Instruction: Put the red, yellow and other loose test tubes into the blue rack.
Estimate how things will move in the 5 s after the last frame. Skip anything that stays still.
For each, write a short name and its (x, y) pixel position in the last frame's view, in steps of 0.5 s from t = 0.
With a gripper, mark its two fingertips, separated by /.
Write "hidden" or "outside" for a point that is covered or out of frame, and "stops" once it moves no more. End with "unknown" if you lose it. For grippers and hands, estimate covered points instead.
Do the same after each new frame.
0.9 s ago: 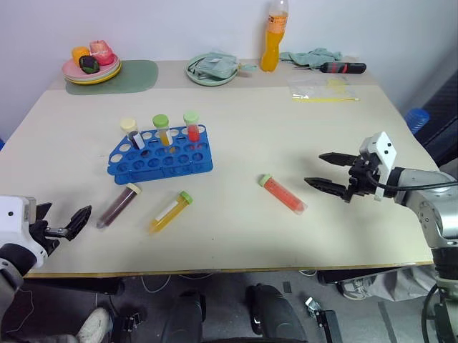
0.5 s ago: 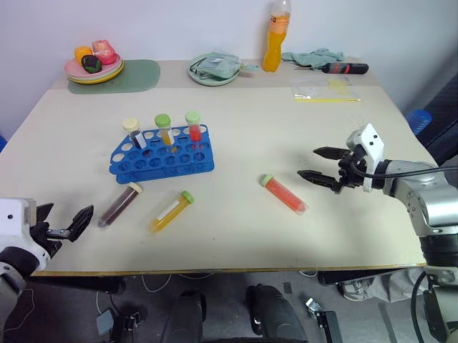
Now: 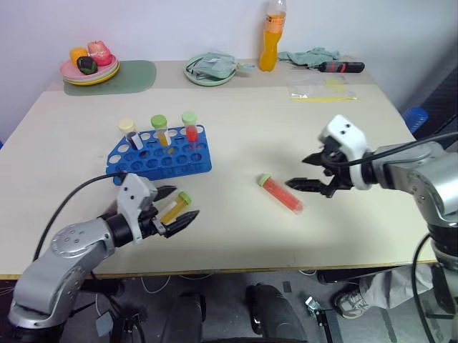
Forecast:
red test tube with pale green cap: (283, 194) (283, 194) (267, 184) (225, 156) (182, 129) (192, 135) (195, 147) (193, 150) (195, 150) (195, 150) (202, 149)
yellow test tube with green cap: (170, 213) (170, 213) (170, 213) (170, 213) (170, 213) (170, 213) (170, 213) (167, 214) (169, 213) (163, 201) (154, 144)
left gripper: (177, 188)/(199, 211) (202, 198)/(222, 224) (202, 202)/(224, 227) (171, 196)/(196, 215) (140, 189)/(168, 202) (141, 186)/(170, 199) (148, 186)/(176, 199) (153, 199)/(177, 213) (160, 206)/(179, 221) (158, 196)/(171, 205) (146, 147)/(160, 148)
right gripper: (285, 183)/(302, 161) (274, 194)/(292, 174) (252, 186)/(269, 170) (211, 158)/(229, 146) (171, 129)/(188, 122) (182, 137)/(198, 131) (175, 138)/(199, 121) (205, 180)/(215, 145) (209, 209)/(213, 168) (207, 213)/(212, 173) (207, 203)/(218, 168)

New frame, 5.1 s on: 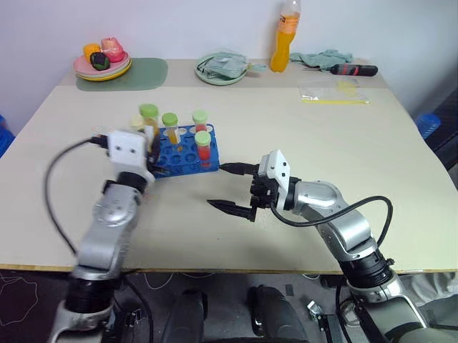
yellow test tube with green cap: (152, 130) (173, 140) (174, 141) (172, 147) (168, 152) (165, 152) (166, 152) stops
dark brown test tube with cream cap: (125, 204) (123, 204) (123, 204) (123, 204) hidden (117, 207) (118, 185) (119, 150) (129, 134) (139, 141) (139, 149)
left gripper: (144, 136)/(158, 134) (164, 142)/(179, 141) (160, 140)/(182, 142) (142, 131)/(177, 142) (123, 143)/(157, 157) (106, 183)/(132, 201) (110, 179)/(128, 191) (114, 151)/(128, 157) (121, 136)/(138, 137) (131, 139)/(149, 143) (120, 145)/(149, 153)

